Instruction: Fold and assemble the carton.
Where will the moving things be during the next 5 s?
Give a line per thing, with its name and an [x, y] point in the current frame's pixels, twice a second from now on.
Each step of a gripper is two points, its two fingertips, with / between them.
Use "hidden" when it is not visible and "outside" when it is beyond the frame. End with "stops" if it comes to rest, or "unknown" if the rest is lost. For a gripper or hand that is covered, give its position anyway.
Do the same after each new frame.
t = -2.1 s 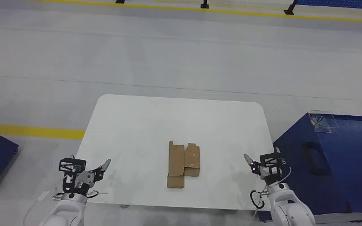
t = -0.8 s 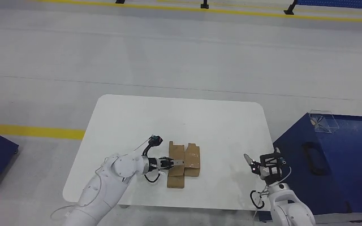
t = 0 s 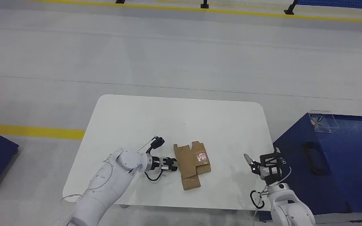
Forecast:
brown cardboard carton: [192, 164] [192, 164] [192, 164] [192, 164] [192, 164] [193, 164] [197, 162] [200, 159] [200, 153] stops
robot's left gripper: [178, 164]/[179, 164] [171, 164]/[184, 159] [170, 168]/[185, 156] [170, 163]/[180, 154] [174, 167]/[185, 155] [179, 170]/[192, 157] [185, 166]/[193, 158] [190, 161]/[190, 161] [190, 154]/[190, 154] [188, 158]/[188, 158] [182, 159]/[182, 159]
robot's right gripper: [242, 155]/[276, 149] [242, 149]/[273, 145] [218, 153]/[235, 157] [221, 148]/[229, 156] [213, 148]/[222, 156] [204, 149]/[213, 157] [201, 148]/[208, 159] [215, 137]/[220, 149] [218, 136]/[222, 148] [218, 138]/[213, 152] [205, 150]/[204, 151]

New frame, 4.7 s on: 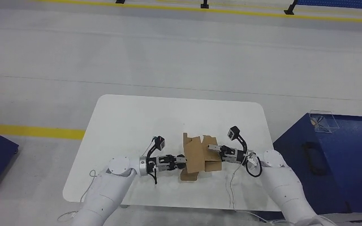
brown cardboard carton: [201, 155] [201, 151] [198, 146] [179, 146] [180, 162] [216, 133] [203, 134] [210, 135] [232, 127] [233, 122] [222, 127]
robot's left gripper: [187, 160]/[187, 159] [170, 158]/[168, 151] [142, 160]/[131, 148] stops
robot's right gripper: [209, 145]/[207, 155] [207, 148]/[207, 148] [204, 145]/[204, 145] [187, 151]/[186, 151] [198, 150]/[198, 150] [209, 141]/[209, 141] [214, 133]/[214, 133] [230, 151]/[229, 150] [239, 144]/[239, 144] [240, 123]/[240, 122] [220, 143]/[220, 143]

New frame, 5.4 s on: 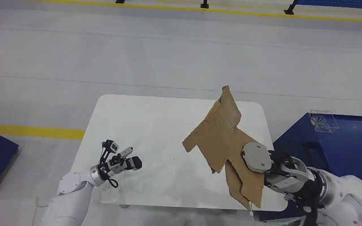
brown cardboard carton: [227, 144] [210, 150] [198, 150] [209, 136] [219, 151] [209, 139] [203, 144] [191, 166] [187, 162] [186, 150] [189, 139]
robot's left gripper: [142, 160]/[131, 148] [142, 160]/[131, 148] [142, 160]/[131, 148] [142, 160]/[131, 148] [142, 160]/[131, 148] [142, 160]/[131, 148] [142, 160]/[131, 148] [171, 170]/[164, 164] [184, 167]/[181, 164] [179, 149]/[179, 149] [179, 135]/[179, 134]
robot's right gripper: [238, 155]/[238, 155] [214, 163]/[214, 163] [207, 167]/[207, 166] [223, 133]/[222, 133] [217, 154]/[217, 155] [225, 141]/[224, 141] [220, 139]/[219, 140] [196, 164]/[196, 164] [198, 165]/[198, 165] [214, 156]/[199, 161] [217, 165]/[203, 155]

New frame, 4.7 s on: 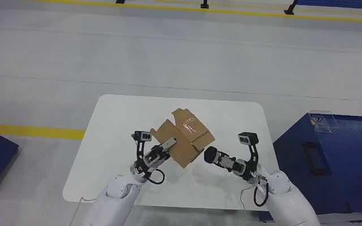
brown cardboard carton: [184, 137] [192, 140] [195, 145] [189, 152] [176, 179] [180, 183] [182, 176] [181, 179] [180, 183] [179, 186] [176, 173]
robot's left gripper: [176, 138]/[176, 138] [183, 137]/[183, 137] [187, 141]/[186, 140] [145, 117]/[127, 111] [165, 128]/[145, 123] [175, 159]/[158, 141] [167, 154]/[152, 141] [153, 160]/[165, 165] [158, 172]/[175, 178] [168, 181]/[173, 183] [172, 174]/[173, 174]
robot's right gripper: [222, 160]/[204, 153] [218, 163]/[203, 153] [201, 158]/[198, 156] [199, 162]/[199, 161] [189, 187]/[188, 186] [189, 188]/[189, 188] [191, 182]/[191, 181] [203, 176]/[203, 175] [194, 189]/[194, 189] [190, 192]/[190, 191] [199, 181]/[195, 174]

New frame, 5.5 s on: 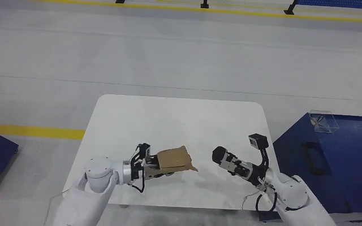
brown cardboard carton: [174, 161] [176, 160] [177, 160] [176, 160] [175, 160] [176, 164] [177, 172] [176, 167] [174, 162] stops
robot's left gripper: [176, 165]/[176, 164] [185, 171]/[185, 171] [187, 170]/[187, 169] [184, 166]/[184, 166] [184, 168]/[184, 168] [187, 180]/[187, 179] [186, 181]/[186, 181] [188, 180]/[188, 180] [188, 177]/[188, 177] [182, 164]/[182, 164] [186, 169]/[186, 168]
robot's right gripper: [221, 164]/[212, 152] [214, 155]/[216, 151] [188, 177]/[202, 169] [193, 168]/[204, 159] [188, 169]/[200, 160] [191, 166]/[206, 159] [199, 155]/[212, 149] [201, 161]/[212, 153] [190, 166]/[202, 158] [200, 163]/[213, 156] [189, 165]/[204, 157]

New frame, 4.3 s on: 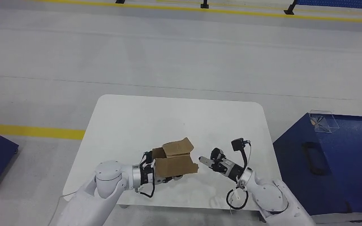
robot's left gripper: [184, 168]/[184, 168] [185, 166]/[185, 166] [185, 170]/[185, 170] [188, 175]/[188, 175] [184, 170]/[184, 170] [185, 172]/[185, 171] [187, 174]/[187, 173] [185, 169]/[185, 169] [184, 167]/[184, 167] [183, 166]/[183, 166] [185, 168]/[185, 168]
robot's right gripper: [199, 159]/[211, 153] [193, 163]/[208, 156] [191, 164]/[206, 156] [189, 164]/[204, 156] [198, 161]/[211, 153] [186, 168]/[201, 159] [197, 153]/[217, 145] [185, 160]/[206, 150] [179, 160]/[201, 150] [199, 152]/[220, 147] [189, 165]/[206, 159]

